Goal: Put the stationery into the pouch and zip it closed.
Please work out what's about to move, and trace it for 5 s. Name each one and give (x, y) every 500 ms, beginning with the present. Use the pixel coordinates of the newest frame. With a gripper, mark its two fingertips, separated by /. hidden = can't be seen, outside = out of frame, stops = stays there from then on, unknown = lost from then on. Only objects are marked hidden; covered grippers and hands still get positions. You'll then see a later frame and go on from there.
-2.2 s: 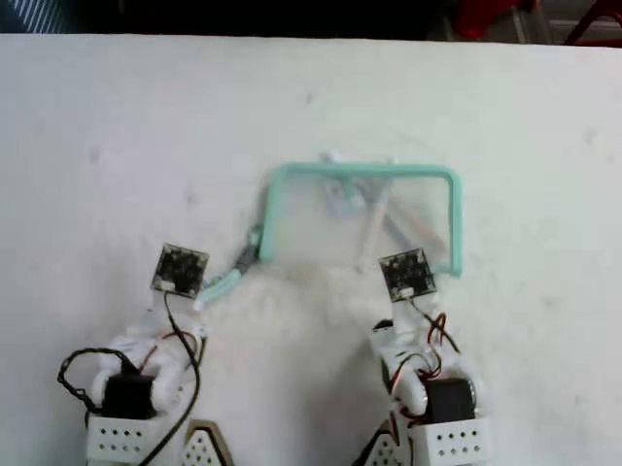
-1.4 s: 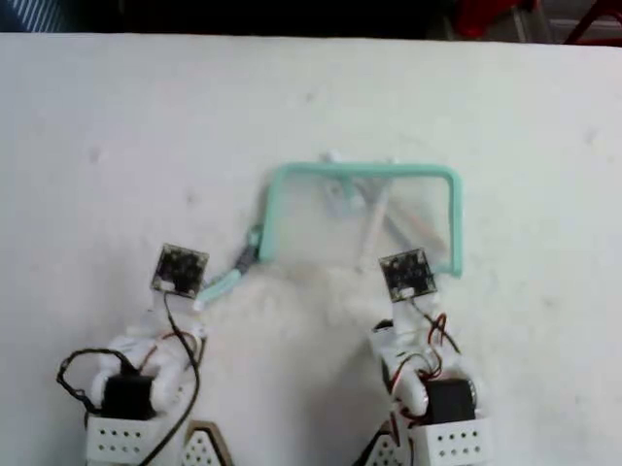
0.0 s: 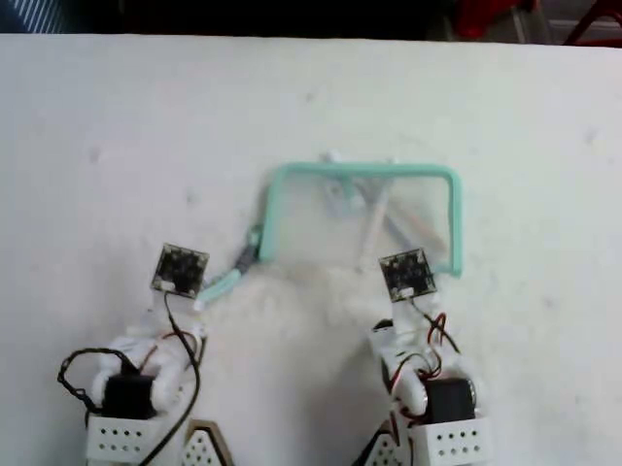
right gripper: (386, 321)/(394, 319) (386, 321)/(394, 319) (386, 321)/(394, 319) (386, 321)/(394, 319) (386, 321)/(394, 319) (386, 321)/(394, 319) (386, 321)/(394, 319) (386, 321)/(394, 319) (386, 321)/(394, 319) (386, 321)/(394, 319) (387, 307)/(395, 306)

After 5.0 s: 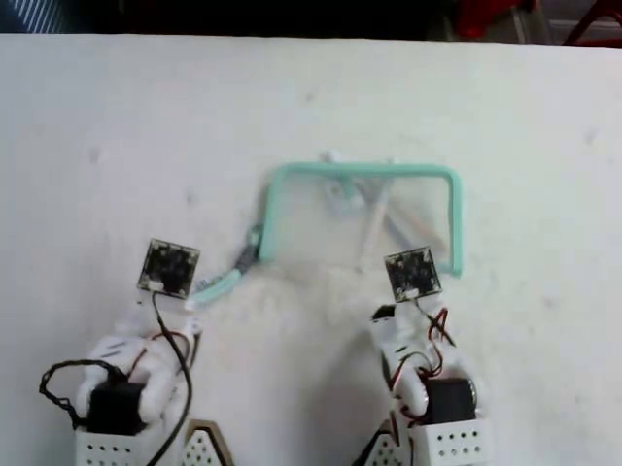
left gripper: (175, 311)/(183, 314) (147, 286)/(155, 288) (101, 273)/(108, 275) (87, 242)/(109, 241) (84, 227)/(113, 225) (79, 231)/(107, 228) (59, 255)/(83, 248) (55, 284)/(78, 275) (71, 306)/(95, 297) stops
right gripper: (387, 307)/(395, 306) (424, 270)/(432, 270) (448, 256)/(456, 255) (454, 251)/(464, 251) (439, 247)/(457, 241) (402, 245)/(428, 230) (320, 251)/(337, 228) (252, 268)/(260, 241) (225, 291)/(225, 265) (230, 285)/(224, 263) (242, 266)/(234, 246)

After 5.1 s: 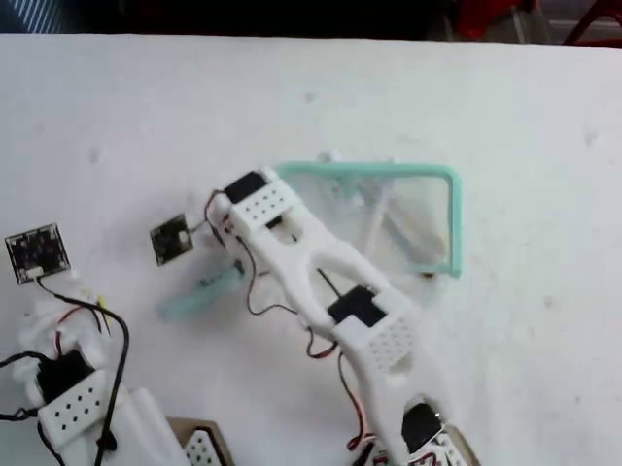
translucent pouch with teal zipper: (358, 219) (358, 219) (357, 219) (374, 225) (342, 157) (311, 109) (281, 137) (227, 144) (217, 157) (219, 167) (217, 172)
left gripper: (76, 306)/(100, 298) (76, 306)/(100, 298) (76, 306)/(100, 298) (76, 306)/(100, 298) (84, 300)/(110, 293) (93, 288)/(120, 283) (106, 254)/(138, 254) (131, 222)/(189, 234) (146, 194)/(212, 208) (165, 179)/(231, 196) (180, 172)/(239, 195)
right gripper: (245, 262)/(236, 243) (236, 270)/(232, 262) (233, 256)/(230, 250) (236, 212)/(235, 205) (259, 120)/(262, 113) (280, 44)/(286, 37) (271, 32)/(280, 25) (180, 22)/(188, 16) (170, 45)/(181, 39) (175, 66)/(187, 59) (168, 68)/(183, 61)

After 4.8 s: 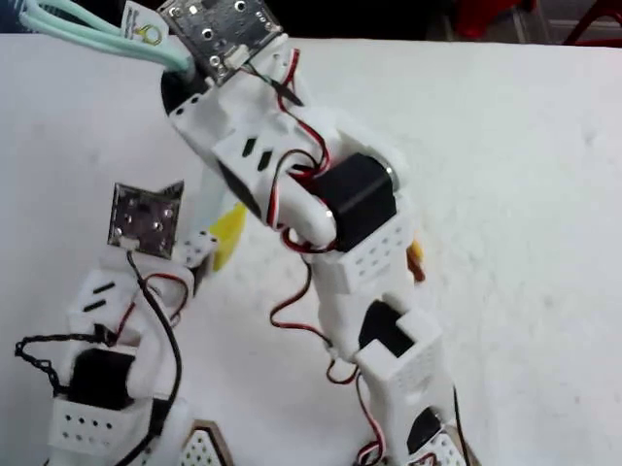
translucent pouch with teal zipper: (219, 170) (214, 175) (212, 204) (213, 199) (219, 200) (223, 203) (226, 211) (222, 222) (223, 228) (222, 228) (214, 223)
left gripper: (183, 181)/(244, 202) (176, 159)/(231, 184) (181, 168)/(231, 199) (189, 183)/(232, 197) (197, 193)/(232, 193) (197, 200)/(233, 192) (202, 206)/(247, 209) (191, 213)/(242, 214) (196, 226)/(256, 242) (189, 222)/(251, 238) (187, 216)/(215, 217)
right gripper: (171, 68)/(184, 61) (164, 69)/(183, 60) (153, 74)/(176, 62) (160, 82)/(182, 71) (180, 84)/(196, 77) (221, 89)/(230, 84) (232, 111)/(241, 106) (228, 118)/(237, 114) stops

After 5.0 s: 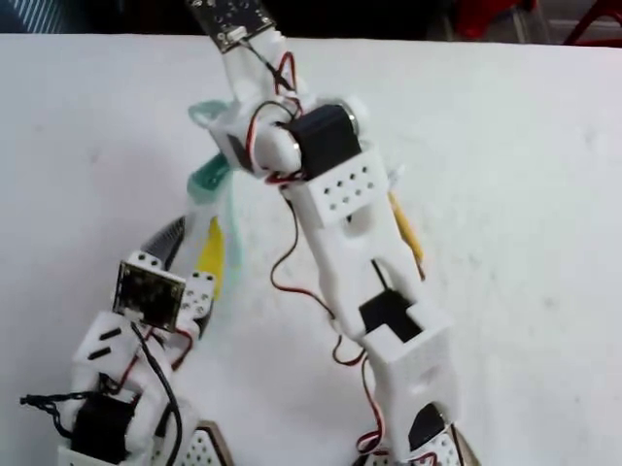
translucent pouch with teal zipper: (214, 223) (216, 217) (219, 212) (222, 206) (222, 207) stops
right gripper: (227, 118)/(236, 114) (245, 104)/(254, 100) (263, 90)/(272, 86) (281, 76)/(290, 72) (289, 63)/(312, 53) (295, 72)/(339, 41) (257, 205)/(271, 143) (230, 179)/(244, 125) (241, 175)/(250, 126) (238, 181)/(250, 136) (229, 184)/(237, 149)

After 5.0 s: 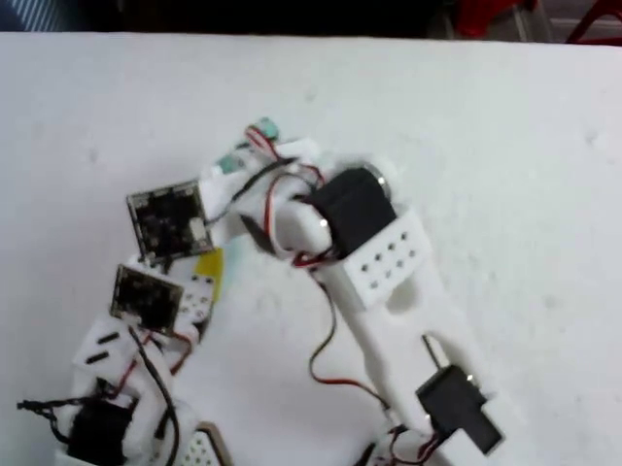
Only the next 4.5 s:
translucent pouch with teal zipper: (223, 212) (222, 210) (220, 208) (222, 216) (220, 229) (209, 159) (219, 147) (245, 173) (255, 200) (248, 216)
left gripper: (188, 219)/(215, 220) (190, 217)/(217, 218) (188, 214)/(215, 215) (198, 224)/(252, 236) (196, 247)/(249, 266) (210, 251)/(265, 278) (204, 242)/(261, 273) (184, 223)/(244, 257) (181, 215)/(240, 251) (195, 217)/(251, 255)
right gripper: (229, 184)/(237, 149) (227, 167)/(229, 151) (222, 157)/(224, 146) (236, 157)/(238, 146) (236, 173)/(238, 161) (251, 144)/(253, 132) (264, 135)/(267, 123) (276, 139)/(280, 128) (273, 160)/(278, 149) (258, 186)/(262, 177)

